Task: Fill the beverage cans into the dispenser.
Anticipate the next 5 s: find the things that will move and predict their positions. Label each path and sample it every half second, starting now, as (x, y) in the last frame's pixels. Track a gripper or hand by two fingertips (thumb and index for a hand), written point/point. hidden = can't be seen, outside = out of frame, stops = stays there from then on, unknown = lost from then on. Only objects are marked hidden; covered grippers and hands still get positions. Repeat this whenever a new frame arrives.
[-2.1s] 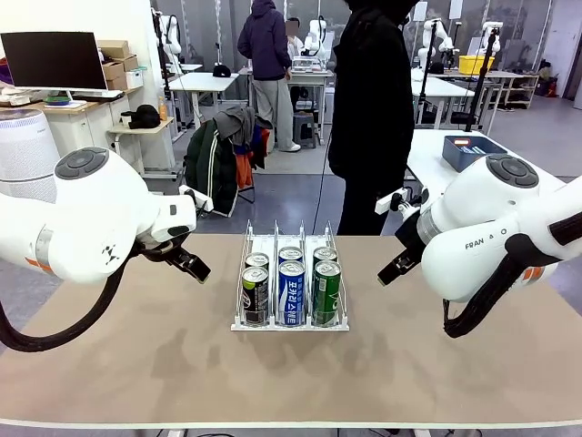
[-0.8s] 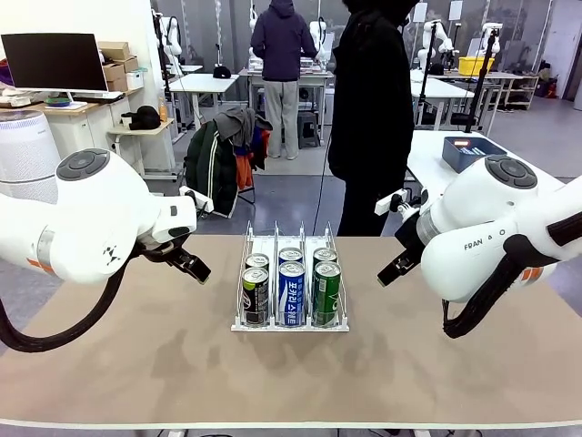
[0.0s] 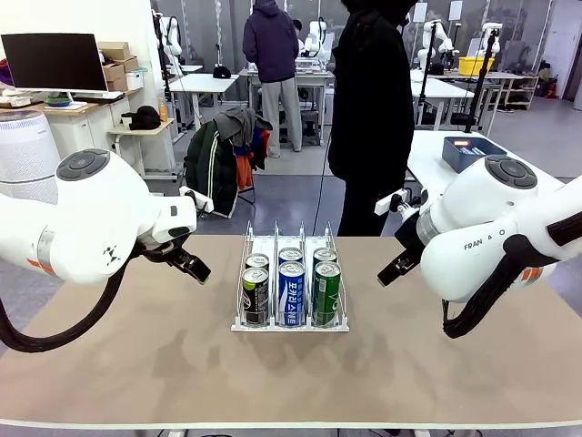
robot's left gripper: (202, 282)/(174, 263) (202, 282)/(174, 263) (202, 282)/(174, 263) (202, 282)/(174, 263) (202, 282)/(174, 263) (208, 282)/(181, 262) (169, 247)/(146, 228) (117, 187)/(100, 168) (110, 179)/(93, 159) (96, 153)/(77, 139) (85, 125)/(66, 112)
robot's right gripper: (410, 262)/(383, 280) (410, 262)/(383, 280) (410, 262)/(383, 280) (410, 262)/(383, 280) (410, 262)/(383, 280) (405, 259)/(379, 277) (427, 218)/(406, 234) (455, 146)/(440, 158) (460, 136)/(443, 147) (468, 114)/(452, 122) (479, 80)/(465, 89)

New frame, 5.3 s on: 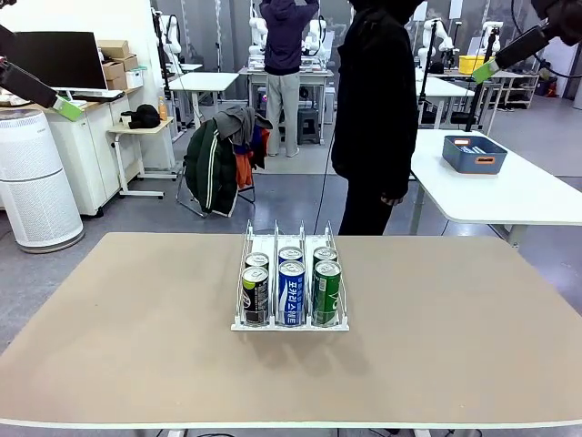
hand on the left: (400, 200)/(394, 204) (401, 200)/(395, 204) (401, 200)/(395, 204) (402, 200)/(395, 204) (402, 200)/(396, 204) (402, 200)/(396, 204) (402, 200)/(396, 204) (402, 200)/(396, 204) (402, 200)/(396, 204) (405, 195)/(399, 199) (412, 181)/(406, 186)
robot's left gripper: (77, 120)/(57, 107) (80, 119)/(59, 105) (85, 118)/(66, 106) (94, 102)/(78, 87) (89, 96)/(79, 81) (87, 94)/(77, 80) (88, 94)/(77, 80) (75, 81)/(63, 67) (51, 62)/(36, 49) (45, 59)/(29, 47) (45, 58)/(28, 46)
robot's right gripper: (490, 70)/(475, 78) (503, 59)/(489, 65) (506, 57)/(491, 63) (515, 49)/(505, 55) (526, 44)/(515, 50) (527, 42)/(516, 49) (527, 42)/(516, 49) (545, 29)/(533, 35) (580, 6)/(566, 10) stops

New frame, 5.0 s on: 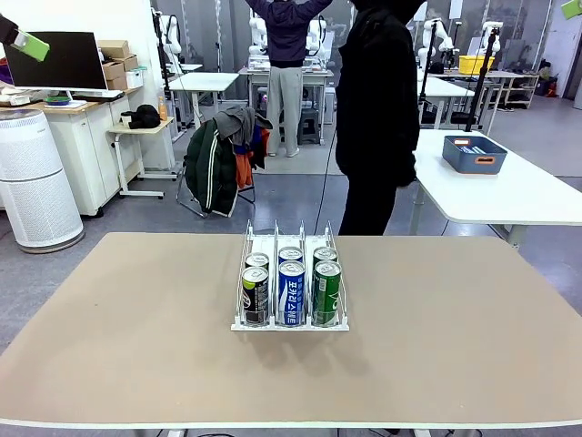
blue plastic bin with orange base: (475, 155) (475, 155) (463, 138) (451, 120) (436, 107) (401, 113) (346, 124) (318, 128) (301, 133) (297, 137) (290, 140)
hand on the left: (412, 181)/(406, 186) (490, 150)/(492, 160) (475, 131)/(478, 141) (460, 111)/(464, 122) (436, 96)/(442, 107) (370, 98)/(378, 113) (306, 103)/(299, 120) (279, 106)/(268, 124) (259, 110)/(248, 128) (252, 116)/(243, 135) (245, 119)/(235, 138)
hand on the right: outside outside outside outside outside (411, 99)/(422, 106) (380, 108)/(395, 124) (361, 111)/(372, 132) (346, 113)/(357, 134) (338, 115)/(353, 130) (334, 118)/(347, 135)

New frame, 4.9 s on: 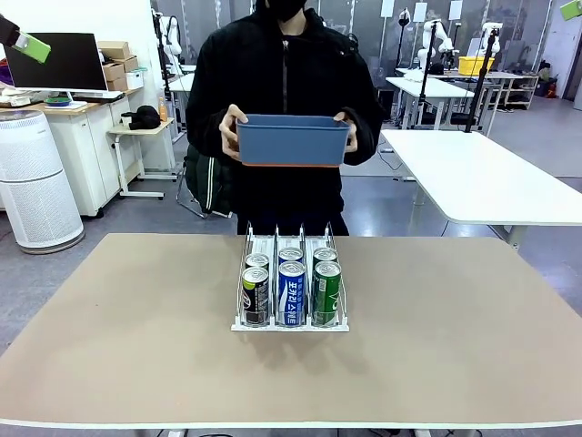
blue plastic bin with orange base: (292, 140) (282, 137) (277, 136) (274, 138) (271, 137) (280, 136) (287, 127) (278, 132) (269, 137) (267, 129) (271, 131)
black Pepsi can: hidden hidden hidden hidden hidden (265, 114) (177, 112) (173, 117) (169, 123) (166, 121) (154, 123)
hand on the left: (246, 120)/(237, 139) (237, 115)/(226, 134) (243, 117)/(227, 132) (277, 119)/(272, 125) (281, 122)/(276, 127) (270, 106)/(262, 108) (188, 103)/(181, 132) (187, 109)/(177, 136) (186, 116)/(173, 140) (185, 114)/(170, 138) (176, 117)/(155, 141)
hand on the right: (335, 118)/(350, 135) (330, 115)/(336, 134) (321, 113)/(335, 130) (316, 113)/(331, 129) (316, 116)/(328, 132) (326, 116)/(338, 134) (332, 110)/(344, 130) (324, 116)/(335, 135) (316, 121)/(326, 140) (314, 111)/(325, 131) (317, 113)/(329, 133)

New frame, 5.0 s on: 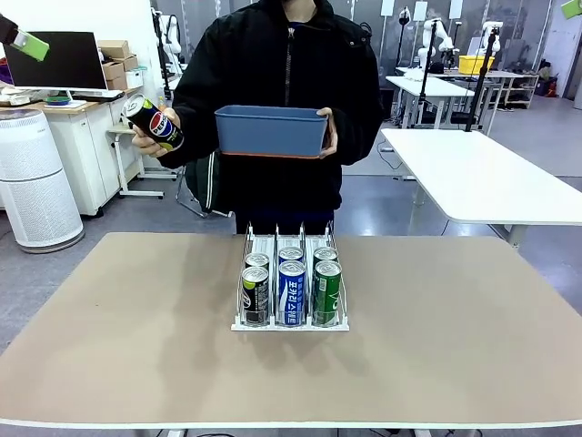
blue plastic bin with orange base: (271, 131) (273, 133) (276, 133) (278, 133) (279, 134) stops
hand on the right: (317, 113)/(329, 133) (318, 114)/(331, 134) (322, 115)/(334, 135) (323, 114)/(335, 135) (324, 115)/(336, 135) (325, 116)/(338, 136) stops
robot's left gripper: (45, 58)/(28, 46) (45, 58)/(28, 46) (60, 64)/(43, 54) (113, 101)/(97, 88) (134, 108)/(116, 91) (148, 112)/(133, 98) (148, 119)/(134, 105) (152, 125)/(138, 112) (155, 125)/(144, 115) (154, 122)/(147, 117) (151, 121)/(150, 120)

